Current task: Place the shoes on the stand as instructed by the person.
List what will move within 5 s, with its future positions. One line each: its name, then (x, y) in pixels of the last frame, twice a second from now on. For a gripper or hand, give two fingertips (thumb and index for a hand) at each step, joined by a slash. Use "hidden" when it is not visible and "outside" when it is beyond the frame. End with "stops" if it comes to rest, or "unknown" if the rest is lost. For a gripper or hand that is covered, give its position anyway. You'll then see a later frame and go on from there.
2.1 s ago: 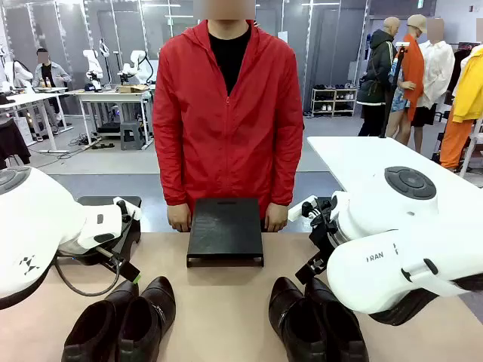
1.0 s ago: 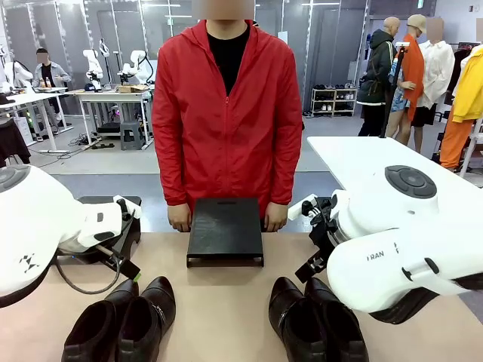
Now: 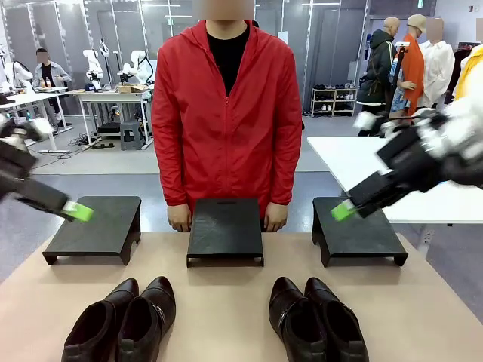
hand on the left: (190, 225)/(186, 232) (192, 225)/(187, 232) (194, 225)/(189, 232) outside outside outside (136, 138)/(123, 133) (140, 183)/(117, 189) (140, 181)/(117, 188) (146, 177)/(121, 182) (155, 169)/(130, 174)
hand on the right: (265, 227)/(269, 232) (266, 227)/(270, 232) (271, 226)/(275, 232) (281, 226)/(285, 232) (283, 226)/(286, 231) (269, 224)/(272, 230) (261, 223)/(263, 229) (260, 222)/(263, 228) (260, 223)/(265, 229) (266, 225)/(269, 232) (276, 227)/(280, 232)
robot's left gripper: (85, 218)/(76, 217) outside outside outside outside outside outside outside outside outside outside
robot's right gripper: (362, 215)/(340, 214) (469, 217)/(466, 191) outside outside stops

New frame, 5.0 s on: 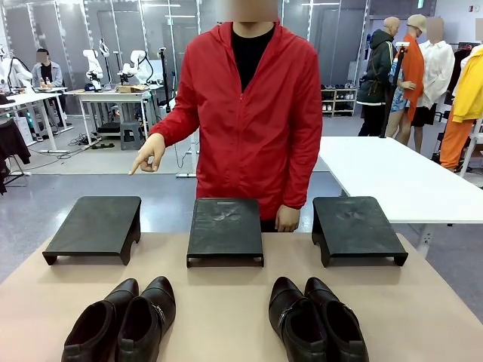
robot's left gripper: outside (32, 223)/(17, 227) (55, 254)/(33, 249) (60, 263)/(37, 258) (107, 306)/(61, 307) (123, 305)/(77, 306) (132, 313)/(86, 315) (138, 324)/(93, 325) (139, 328)/(96, 330) (125, 336)/(108, 336) (120, 338)/(111, 338)

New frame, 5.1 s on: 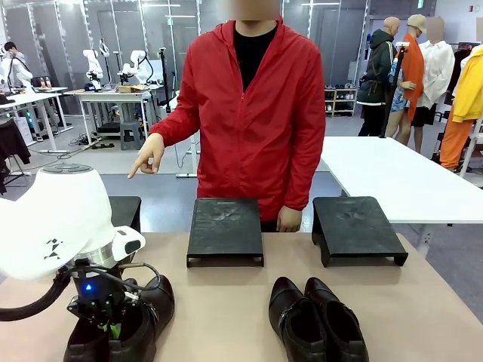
pair of black dress shoes: (118, 325) (108, 306) (88, 288) (74, 282) (66, 278) (54, 222) (72, 212) (74, 216) (84, 210) (91, 212) (95, 216)
robot's left gripper: (118, 338)/(113, 338) (115, 317)/(112, 317) (78, 284)/(75, 284) (77, 288)/(74, 288) (61, 274)/(57, 274) (53, 219)/(50, 219) (68, 210)/(66, 209) (69, 216)/(66, 215) (80, 209)/(78, 209) (89, 211)/(87, 211) (92, 218)/(87, 217)

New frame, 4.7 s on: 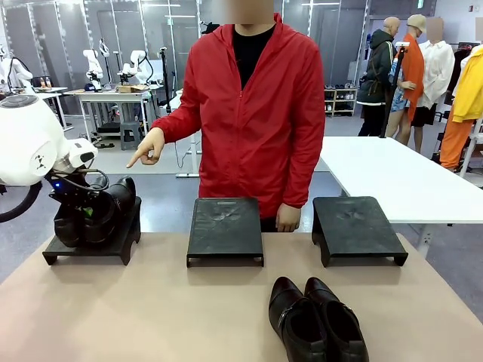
hand on the left: (154, 161)/(127, 167) (156, 163)/(130, 170) (161, 167)/(139, 175) (174, 177)/(159, 186) (195, 191)/(184, 199) (216, 205)/(209, 212) (229, 213)/(224, 221) (229, 215)/(224, 222) outside (192, 227)/(188, 234) (194, 231)/(189, 238)
hand on the right: (276, 226)/(280, 232) (276, 225)/(278, 231) (276, 223)/(278, 230) (281, 223)/(284, 230) (290, 226)/(293, 231) (299, 228)/(303, 232) (303, 230)/(308, 233) (301, 229)/(307, 233) (296, 224)/(298, 230) (279, 219)/(281, 225) (270, 213)/(272, 221)
robot's left gripper: (90, 214)/(87, 214) (97, 218)/(85, 217) (105, 212)/(75, 210) (105, 212)/(75, 210) (105, 212)/(75, 210) (105, 212)/(75, 210) (103, 208)/(73, 207) (57, 201)/(33, 208) outside outside outside

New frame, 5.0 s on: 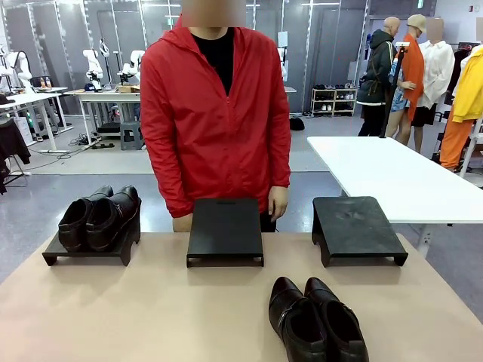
hand on the left: (194, 231)/(189, 238) (183, 230)/(179, 238) (181, 229)/(176, 237) (179, 230)/(175, 238) (181, 230)/(177, 238) (192, 229)/(187, 237) (195, 225)/(190, 231) (202, 224)/(196, 229) outside outside outside
hand on the right: (270, 213)/(272, 221) (326, 94)/(337, 87) (292, 160)/(313, 169) (293, 168)/(316, 182) (297, 167)/(318, 183) (303, 161)/(323, 179) (307, 161)/(325, 179) (306, 159)/(325, 179) stops
robot's right gripper: outside outside outside outside outside (453, 272)/(439, 253) (391, 278)/(358, 269) (349, 298)/(310, 296) (344, 316)/(305, 316) (341, 331)/(302, 334) (324, 346)/(318, 347)

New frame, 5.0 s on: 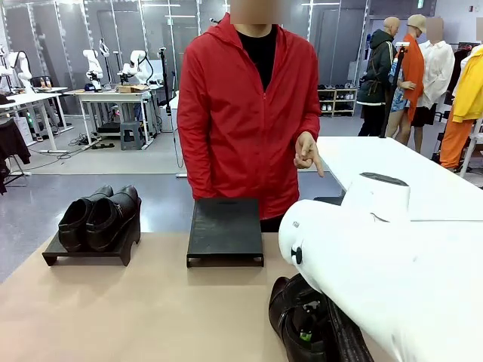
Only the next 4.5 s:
pair of black dress shoes: (318, 326) (317, 326) (320, 325) (340, 317) (357, 298) (374, 280) (383, 256) (366, 216) (359, 201) (359, 204)
hand on the right: (303, 156)/(322, 176) (300, 156)/(320, 177) (299, 156)/(319, 176) (297, 153)/(317, 172) (296, 150)/(316, 170) (296, 148)/(316, 167) (295, 146)/(315, 165) stops
robot's right gripper: (324, 346)/(318, 347) (326, 348)/(320, 349) (324, 346)/(320, 346) (357, 329)/(354, 329) (393, 272)/(390, 271) (395, 274)/(392, 273) (394, 270)/(391, 269) (370, 224)/(367, 223) (365, 208)/(362, 208) (365, 214)/(362, 214)

